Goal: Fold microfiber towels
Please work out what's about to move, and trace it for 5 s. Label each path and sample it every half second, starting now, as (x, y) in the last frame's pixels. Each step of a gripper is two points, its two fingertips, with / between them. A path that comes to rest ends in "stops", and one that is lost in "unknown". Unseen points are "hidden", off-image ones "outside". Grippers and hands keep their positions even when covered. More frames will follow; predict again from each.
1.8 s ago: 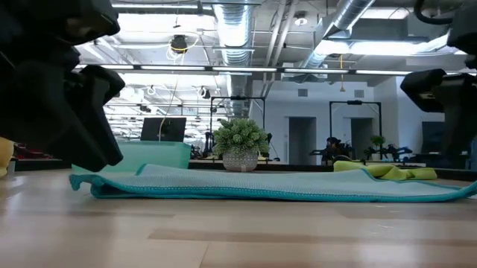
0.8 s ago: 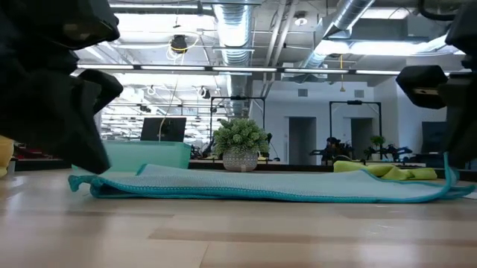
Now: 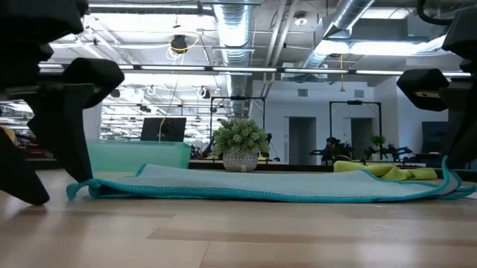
light blue microfiber towel with teal edging: (268, 185) (268, 185) (268, 185) (268, 185) (268, 185) (267, 177) (263, 157) (266, 150) (269, 168) (268, 180) (268, 181)
robot's left gripper: (91, 189)/(53, 209) (111, 174)/(99, 183) (101, 171)/(100, 171) (94, 157)/(75, 167) (107, 178)/(80, 198) (100, 182)/(99, 182) (141, 108)/(141, 108) (144, 98)/(144, 98) (119, 124)/(118, 124) (137, 125)/(116, 131) (144, 165)/(130, 180)
robot's right gripper: (452, 167)/(445, 165) (452, 167)/(446, 165) (452, 167)/(446, 165) (452, 167)/(445, 165) (452, 166)/(445, 164) (452, 167)/(445, 165) (448, 152)/(443, 150) (384, 139)/(383, 138) (411, 146)/(409, 146) (424, 173)/(422, 173) (424, 173)/(422, 172)

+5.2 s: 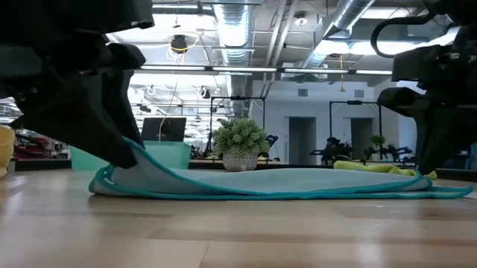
light blue microfiber towel with teal edging: (268, 182) (266, 164) (260, 153) (259, 141) (278, 117) (292, 162) (287, 188) (285, 191) (292, 188) (300, 183) (298, 184)
robot's left gripper: (142, 154)/(134, 164) (142, 120)/(142, 121) (155, 142)/(155, 142) (160, 71)/(160, 71) outside (175, 74)/(175, 74) (174, 105)/(179, 111) (189, 110)/(191, 113) (164, 124)/(164, 124) (184, 129)/(184, 129) (186, 111)/(186, 111)
robot's right gripper: (425, 173)/(421, 172) (369, 120)/(369, 119) (363, 128)/(363, 128) (415, 89)/(413, 89) outside (388, 48)/(387, 49) (378, 97)/(378, 97) (381, 112)/(380, 112) (348, 118)/(348, 118) (351, 127)/(351, 123) (474, 128)/(432, 133)

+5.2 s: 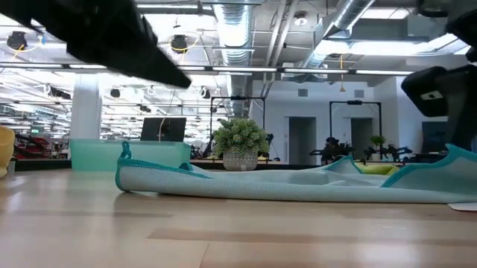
light blue microfiber towel with teal edging: (298, 184) (298, 184) (288, 196) (276, 201) stops
robot's left gripper: (192, 85)/(192, 85) (228, 154)/(228, 154) (208, 174)/(208, 174) (192, 143)/(192, 143) (189, 174)/(189, 181) (211, 133)/(212, 139) (219, 120)/(217, 126) (198, 136)/(193, 144) (205, 160)/(200, 171) (207, 161)/(202, 171) (239, 146)/(241, 154)
robot's right gripper: outside/(449, 147) outside outside outside outside outside outside (386, 155)/(376, 149) (395, 180)/(382, 173) (383, 177)/(370, 166) (358, 163)/(358, 162)

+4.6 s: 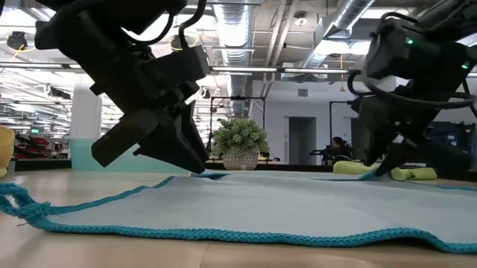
light blue microfiber towel with teal edging: (276, 201) (277, 199) (280, 195) (279, 191) (268, 185) (268, 185) (269, 176) (269, 168) (274, 163) (285, 164) (289, 166)
robot's left gripper: (207, 161)/(203, 171) (252, 137)/(254, 147) (315, 129)/(331, 148) (296, 138)/(305, 154) (234, 152)/(236, 161) (218, 156)/(218, 162) (215, 130)/(215, 130) (202, 103)/(202, 103) (192, 121)/(192, 121) (195, 133)/(195, 133) (186, 140)/(186, 140)
robot's right gripper: (377, 175)/(367, 165) (357, 159)/(356, 158) (337, 118)/(337, 118) (359, 117)/(358, 117) (375, 122)/(374, 122) (373, 121)/(373, 121) (363, 115)/(362, 115) (339, 102)/(340, 102) (337, 117)/(336, 116) (398, 133)/(396, 133) (421, 129)/(419, 129)

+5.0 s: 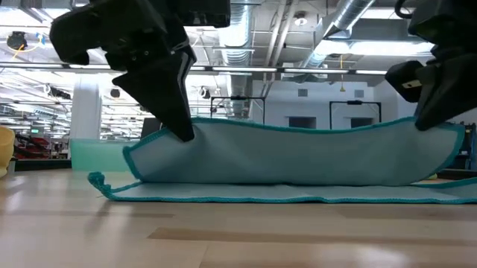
light blue microfiber towel with teal edging: (289, 166) (289, 170) (283, 170) (278, 169) (273, 167) (276, 173) (279, 179) (282, 185) stops
robot's left gripper: (186, 140)/(186, 140) (166, 145)/(166, 145) (157, 150)/(157, 150) (179, 110)/(179, 110) (193, 119)/(193, 119) (175, 183)/(175, 183) (169, 185)/(169, 185) (158, 187)/(158, 187) (151, 178)/(140, 180) (143, 177)/(135, 179) (146, 179)/(141, 182)
robot's right gripper: (421, 129)/(419, 129) (436, 166)/(433, 165) (464, 168)/(460, 168) (348, 112)/(348, 112) (336, 126)/(336, 126) (407, 161)/(405, 160) (449, 163)/(446, 163) (465, 199)/(458, 198) outside/(439, 150) outside/(454, 185) (474, 167)/(466, 167)

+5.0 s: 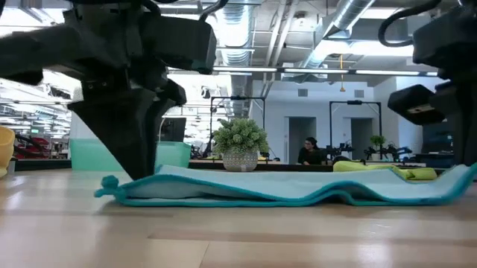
light blue microfiber towel with teal edging: (283, 186) (290, 187) (282, 187) (277, 187) (278, 186) (281, 186) (276, 186) (268, 187) (270, 186) (271, 186) (277, 191)
robot's left gripper: (146, 179)/(141, 182) (159, 197)/(153, 200) (164, 164)/(160, 167) (166, 160)/(161, 161) (185, 146)/(185, 146) (185, 148)/(186, 149) (162, 184)/(162, 184) (164, 153)/(165, 153) (171, 166)/(171, 166) (191, 188)/(191, 188) (250, 129)/(250, 129)
robot's right gripper: (474, 167)/(466, 167) outside outside/(443, 157) outside (377, 174)/(377, 174) (357, 168)/(357, 168) (373, 182)/(372, 182) (359, 168)/(358, 168) (349, 164)/(349, 164) (363, 171)/(362, 171) (371, 145)/(367, 145)

